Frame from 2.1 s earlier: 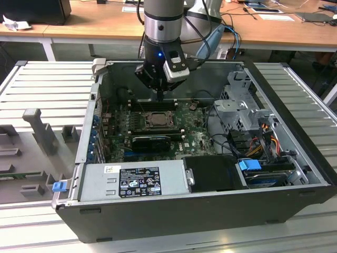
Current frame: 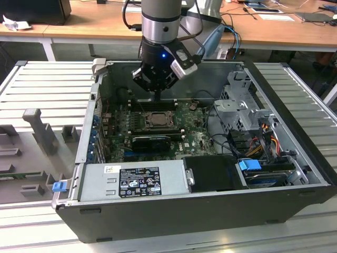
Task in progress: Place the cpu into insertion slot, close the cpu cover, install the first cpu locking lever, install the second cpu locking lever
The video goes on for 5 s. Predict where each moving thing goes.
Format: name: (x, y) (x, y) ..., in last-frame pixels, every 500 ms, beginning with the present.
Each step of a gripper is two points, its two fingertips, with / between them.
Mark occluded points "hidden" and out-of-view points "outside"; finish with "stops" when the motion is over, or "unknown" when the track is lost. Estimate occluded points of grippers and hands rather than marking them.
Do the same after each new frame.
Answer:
gripper: (157, 102)/(156, 102) (154, 102)/(154, 102) (154, 102)/(154, 102) (151, 102)/(151, 102) (145, 103)/(145, 103) (138, 104)/(138, 104) (138, 105)/(137, 105) (138, 105)/(137, 105) (135, 106)/(135, 106) (132, 106)/(132, 106) (131, 103)/(131, 103)

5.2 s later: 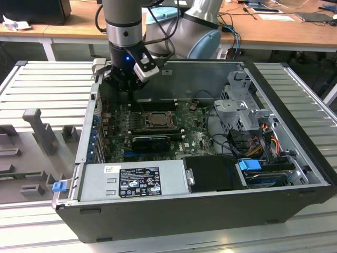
metal CPU locking lever: (140, 105) (143, 105) (147, 105) (155, 107) (156, 107) stops
gripper: (131, 102)/(131, 102) (133, 101)/(133, 101) (143, 101)/(142, 101) (152, 101)/(151, 101) (155, 101)/(154, 101) (154, 101)/(154, 101) (156, 104)/(155, 104) (157, 104)/(156, 104) (157, 105)/(157, 105) (160, 106)/(160, 106) (161, 107)/(161, 107)

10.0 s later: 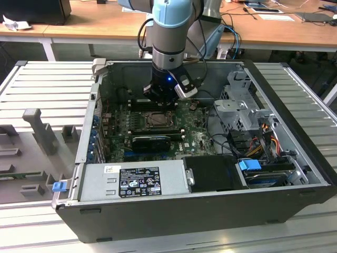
gripper: (163, 111)/(163, 111) (163, 111)/(163, 111) (163, 111)/(163, 111) (163, 111)/(163, 111) (163, 109)/(163, 109) (164, 106)/(163, 106) (164, 104)/(163, 104) (163, 104)/(163, 104) (163, 104)/(163, 104) (160, 104)/(160, 104) (159, 104)/(159, 104)

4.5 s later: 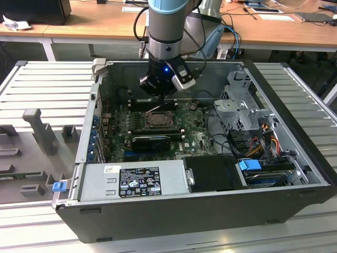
gripper: (160, 104)/(160, 104) (159, 104)/(159, 104) (161, 105)/(161, 105) (162, 107)/(162, 107) (163, 108)/(163, 108) (163, 110)/(163, 110) (163, 111)/(163, 111) (163, 112)/(163, 112) (163, 112)/(163, 112) (164, 109)/(163, 109) (164, 109)/(163, 109)

